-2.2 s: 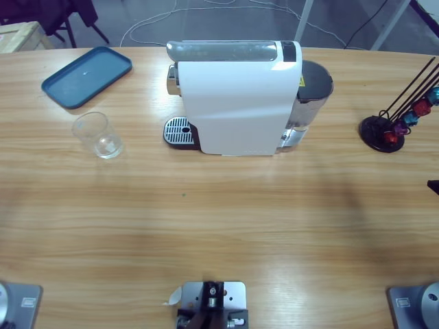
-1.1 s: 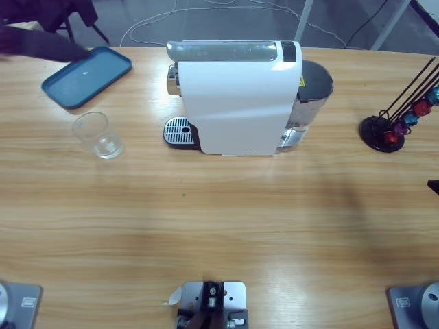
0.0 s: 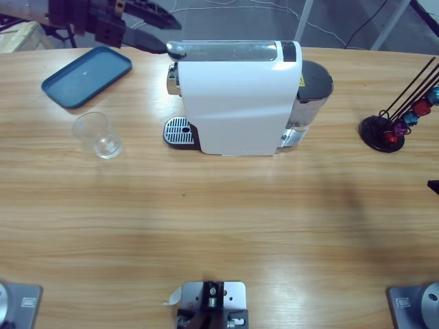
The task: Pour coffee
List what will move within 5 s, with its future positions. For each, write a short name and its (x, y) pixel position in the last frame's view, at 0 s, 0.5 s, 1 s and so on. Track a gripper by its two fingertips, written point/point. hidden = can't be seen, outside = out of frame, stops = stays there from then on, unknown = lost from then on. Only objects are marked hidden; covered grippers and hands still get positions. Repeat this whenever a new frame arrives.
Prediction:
silver coffee machine lever: (222, 51) (241, 38) (273, 19) stops
left gripper: (169, 50)/(182, 27) outside outside (148, 76)/(124, 49) (62, 135)/(26, 85) (82, 132)/(43, 87) (85, 131)/(46, 86) (85, 130)/(46, 86) (85, 130)/(46, 86) (85, 133)/(47, 90) (86, 136)/(48, 94)
right gripper: (427, 183)/(438, 144) outside outside outside (414, 98)/(438, 80) (421, 95)/(438, 84) (426, 96)/(438, 87) (430, 97)/(438, 88) (430, 100)/(438, 88) (412, 105)/(438, 89) (416, 101)/(438, 88)

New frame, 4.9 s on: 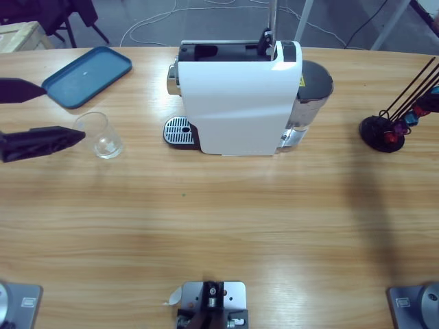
left gripper: (86, 134)/(47, 92) (87, 141)/(49, 99) (88, 141)/(50, 100) (88, 143)/(50, 102) (89, 147)/(52, 107) (90, 147)/(53, 108) (90, 148)/(53, 109) (91, 149)/(54, 110) stops
right gripper: (415, 101)/(438, 88) (418, 100)/(438, 88) (421, 98)/(436, 88) (425, 98)/(436, 87) (430, 93)/(438, 84) outside outside outside (404, 113)/(433, 101) (410, 111)/(428, 101) (411, 110)/(423, 101)

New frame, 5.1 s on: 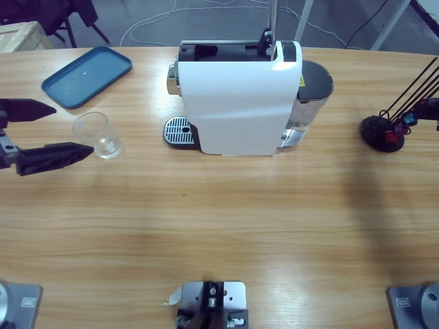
red coffee capsule: (425, 108) (426, 105) (429, 99) hidden hidden hidden hidden hidden hidden hidden hidden
blue coffee capsule: (410, 118) (410, 118) (411, 117) (411, 118) (411, 118) (411, 118) (411, 117) (412, 117) (425, 105) hidden (313, 36)
left gripper: (94, 149)/(57, 111) (94, 149)/(57, 112) (95, 153)/(58, 116) (95, 156)/(59, 119) (95, 156)/(59, 119) (95, 156)/(59, 119) (95, 156)/(59, 119) (95, 156)/(59, 119) (95, 156)/(59, 119) (96, 159)/(59, 123) (96, 161)/(60, 125)
right gripper: (412, 110)/(422, 101) (414, 108)/(424, 99) (420, 104)/(429, 93) outside outside (399, 120)/(414, 112) (399, 120)/(412, 112) (400, 120)/(411, 111) (415, 108)/(425, 99) outside (299, 52)/(306, 29)

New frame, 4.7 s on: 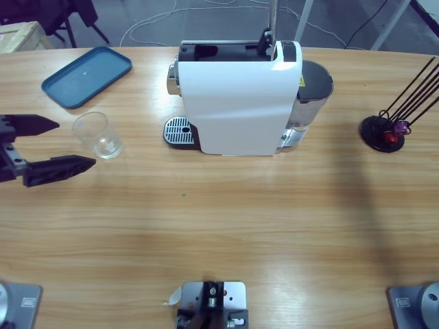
blue coffee capsule: hidden (313, 36) (132, 23) (177, 23) (203, 29) (202, 44) (203, 51) hidden hidden hidden hidden
left gripper: (96, 161)/(60, 125) (96, 161)/(60, 125) (83, 162)/(47, 126) (82, 163)/(46, 129) (81, 167)/(44, 133) (80, 173)/(44, 139) (80, 174)/(44, 140) (81, 174)/(45, 141) (81, 175)/(46, 141) (81, 173)/(45, 139) (77, 164)/(41, 130)
right gripper: outside (299, 52)/(306, 29) (137, 38)/(122, 10) (180, 38)/(168, 17) (203, 44)/(194, 27) (197, 58)/(193, 40) (199, 53)/(194, 36) (194, 53)/(179, 31) (188, 53)/(160, 25) (182, 53)/(145, 21) outside

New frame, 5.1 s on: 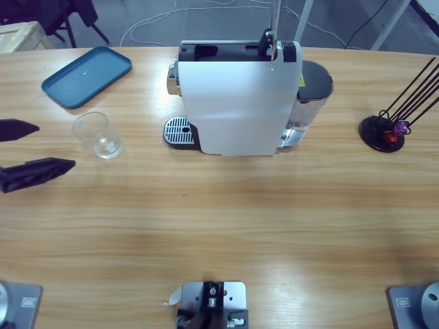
silver coffee machine lever: (275, 19) (262, 19) (250, 18) (228, 32) (222, 45) (222, 51) stops
left gripper: (76, 162)/(40, 128) (76, 163)/(40, 129) (76, 163)/(40, 129) (76, 164)/(40, 130) (77, 166)/(41, 132) (78, 169)/(42, 135) (51, 149)/(10, 122) (81, 141)/(40, 127) (97, 138)/(57, 124) (113, 134)/(74, 121) (116, 133)/(81, 122)
right gripper: outside outside outside (186, 17)/(180, 10) (168, 38)/(165, 29) (169, 47)/(166, 40) outside (332, 136)/(378, 100) (324, 143)/(370, 110) (317, 150)/(361, 120) (311, 151)/(356, 124)

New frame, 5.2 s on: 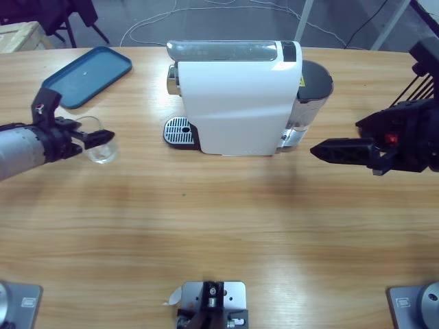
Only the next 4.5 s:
clear glass cup: (93, 140) (116, 119) (142, 110) (170, 119) (171, 116) stops
left gripper: (115, 134)/(82, 124) (138, 125)/(110, 91) (161, 119)/(143, 84) (187, 127)/(169, 92) (188, 122)/(170, 88) (162, 125)/(144, 91) (122, 145)/(100, 109) (106, 148)/(81, 114) (105, 144)/(79, 111) (104, 141)/(78, 108)
right gripper: (310, 150)/(355, 124) (322, 154)/(364, 124) (322, 153)/(363, 123) (323, 153)/(364, 124) (323, 155)/(364, 125) (334, 105)/(364, 82) (351, 31)/(364, 16) outside outside (286, 36)/(287, 29)

